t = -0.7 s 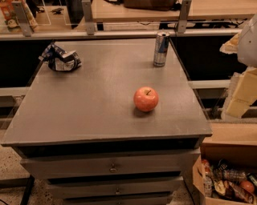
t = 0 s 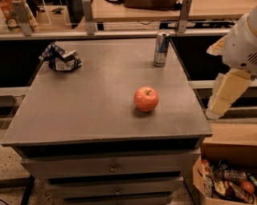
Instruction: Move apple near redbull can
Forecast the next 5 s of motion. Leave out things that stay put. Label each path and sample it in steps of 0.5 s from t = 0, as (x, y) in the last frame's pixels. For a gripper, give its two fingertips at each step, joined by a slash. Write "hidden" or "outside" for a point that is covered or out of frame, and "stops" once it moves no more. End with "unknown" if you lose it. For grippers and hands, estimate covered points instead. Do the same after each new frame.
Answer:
red apple: (146, 99) (146, 99) (146, 99) (146, 98) (145, 96) (145, 94) (145, 91) (148, 77) (154, 66) (161, 60) (166, 62)
white robot gripper with yellow fingers: (210, 115)/(208, 51) (184, 119)/(187, 62) (158, 123)/(166, 74) (153, 118)/(160, 79) (148, 112)/(154, 84) (144, 108)/(150, 86) (144, 105)/(150, 84) (147, 89)/(154, 70) (152, 78)/(159, 60) (159, 72)/(166, 55) (163, 73)/(170, 56)

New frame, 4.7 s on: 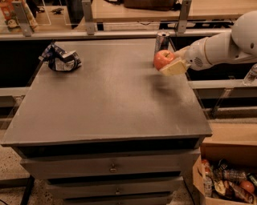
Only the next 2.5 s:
red apple: (164, 60) (166, 62) (168, 64) (170, 66) (172, 67) (172, 68)
white robot gripper with yellow fingers: (161, 72)/(169, 55) (163, 73)/(171, 57) (165, 75)/(173, 59) (165, 79)/(177, 58) (163, 86)/(185, 53) (164, 85)/(186, 50)

